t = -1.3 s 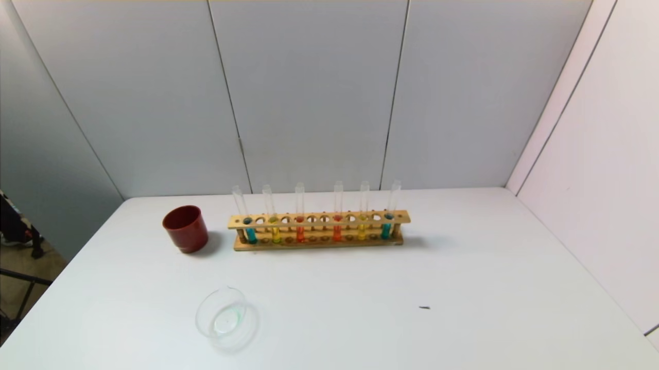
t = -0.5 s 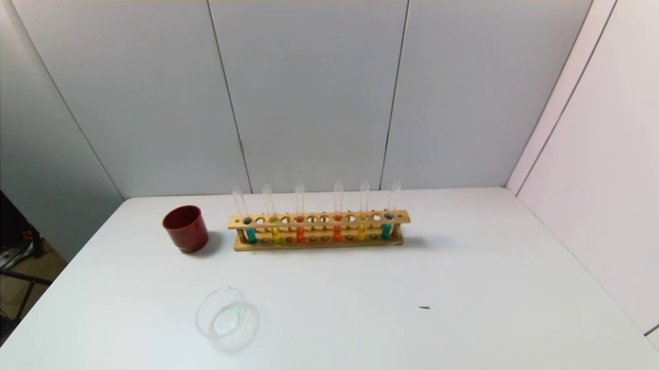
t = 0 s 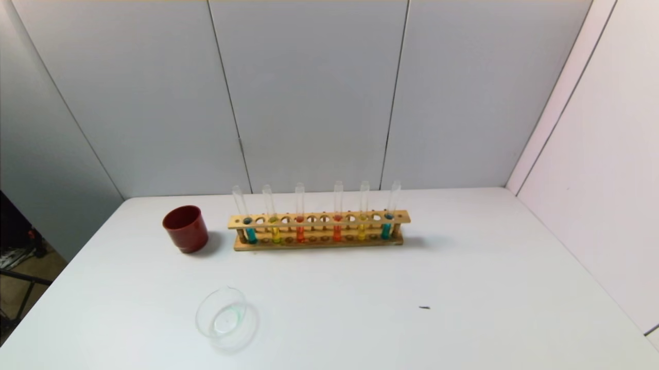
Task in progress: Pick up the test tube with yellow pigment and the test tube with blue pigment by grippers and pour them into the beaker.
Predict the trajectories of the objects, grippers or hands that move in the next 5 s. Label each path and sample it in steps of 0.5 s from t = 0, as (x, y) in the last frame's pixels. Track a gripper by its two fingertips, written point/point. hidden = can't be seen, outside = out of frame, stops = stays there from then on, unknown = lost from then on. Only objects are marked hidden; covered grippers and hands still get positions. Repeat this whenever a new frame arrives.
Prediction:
robot's left gripper: outside (21, 271)/(88, 292) (113, 223)/(166, 233) (166, 200)/(214, 205) (189, 197)/(233, 198) (209, 202)/(250, 203) (220, 202)/(260, 203) (224, 202)/(264, 203) (234, 204)/(254, 204) (242, 205)/(248, 205) (242, 206)/(248, 206)

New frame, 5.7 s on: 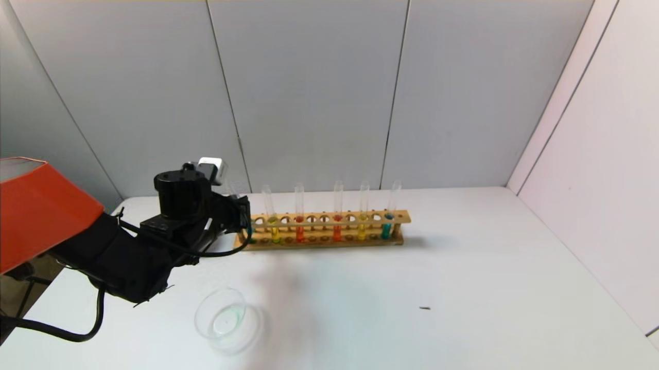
test tube with blue liquid: (240, 206) (236, 192) (225, 174) (197, 170) (155, 193) (126, 229) (128, 255) (140, 278) (155, 294) (160, 306) (165, 317)
robot's left gripper: (237, 198)/(243, 198) (234, 182)/(240, 183) (225, 161)/(232, 162) (198, 156)/(206, 156) (143, 187)/(153, 189) (118, 223)/(128, 226) (136, 242)/(146, 245) (153, 263)/(161, 268) (171, 278)/(178, 284) (178, 284)/(184, 290) (181, 298)/(185, 304)

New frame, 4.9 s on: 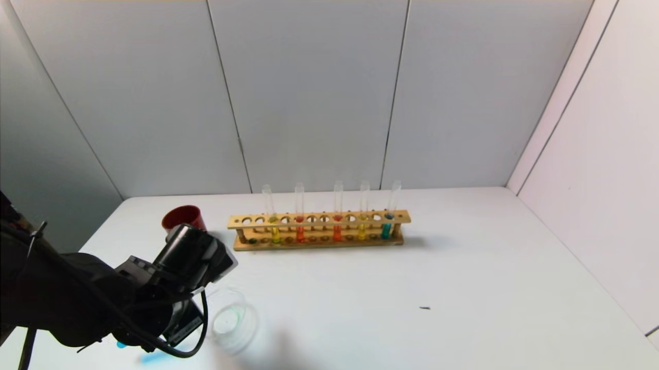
test tube with blue liquid: (165, 316) (164, 325) (161, 332) (157, 332) (153, 331) (150, 330) (148, 326) (146, 322) (141, 318) stops
robot's left gripper: (179, 297)/(184, 304) (181, 310)/(185, 318) (178, 316)/(181, 325) (170, 322)/(172, 331) (168, 318)/(170, 327) (165, 321)/(167, 330) (167, 319)/(168, 329) (166, 316)/(167, 326) stops

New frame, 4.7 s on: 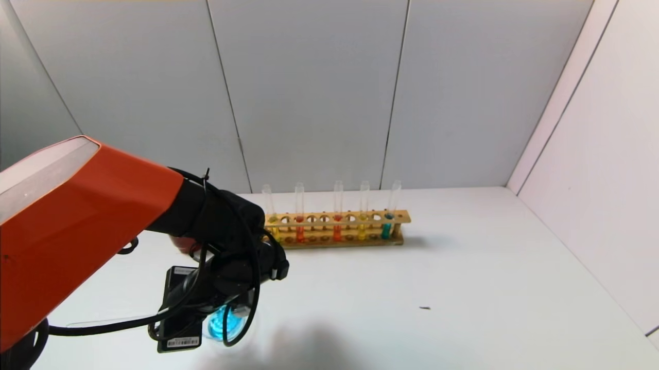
test tube with blue liquid: (142, 317) (144, 316) (146, 316) (145, 310) (134, 284) (123, 258) (122, 227) (150, 186) (176, 163) (183, 172) (186, 189)
robot's left gripper: (162, 317)/(161, 328) (165, 317)/(163, 328) (166, 317)/(164, 327) (167, 316)/(166, 326) (174, 312)/(176, 321) (148, 259)/(154, 267) (145, 201)/(154, 205) (160, 166)/(169, 168) (180, 157)/(188, 159) (185, 169)/(192, 170) (189, 180)/(196, 181)

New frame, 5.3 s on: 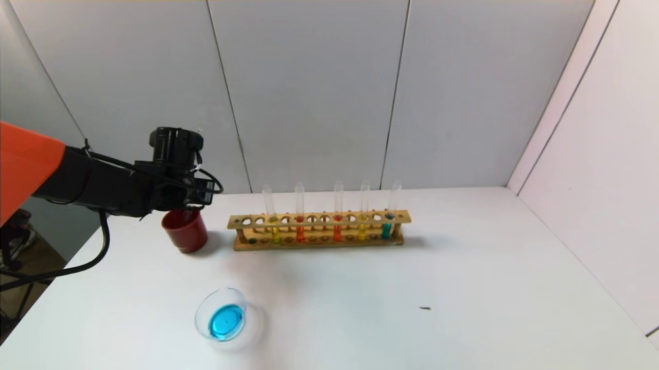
test tube with blue liquid: (188, 199) (190, 205) (192, 219) (192, 220) (192, 221) (193, 222) (193, 222) (193, 222) hidden hidden hidden
robot's left gripper: (190, 190)/(197, 191) (180, 193)/(205, 196) (166, 195)/(214, 201) (176, 193)/(230, 198) (203, 218)/(257, 219) (238, 216)/(287, 217) (245, 200)/(292, 201) (248, 198)/(292, 198) (249, 201)/(292, 200) (260, 201)/(282, 202) (268, 202)/(275, 202)

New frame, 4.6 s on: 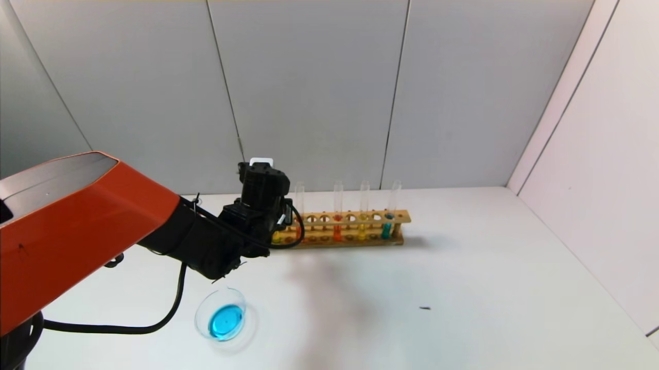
test tube with yellow liquid: (272, 214) (271, 205) (270, 196) (268, 186) (258, 173) (224, 179) (190, 214) (157, 263) (162, 289) (161, 307) (158, 321)
robot's left gripper: (264, 202)/(278, 202) (268, 201)/(275, 202) (267, 187)/(274, 188) (265, 172)/(272, 172) (261, 154)/(268, 154) (231, 154)/(239, 155) (175, 190)/(186, 192) (164, 240)/(174, 245) (176, 264)/(184, 270) (180, 287)/(185, 295) (178, 307)/(182, 315)

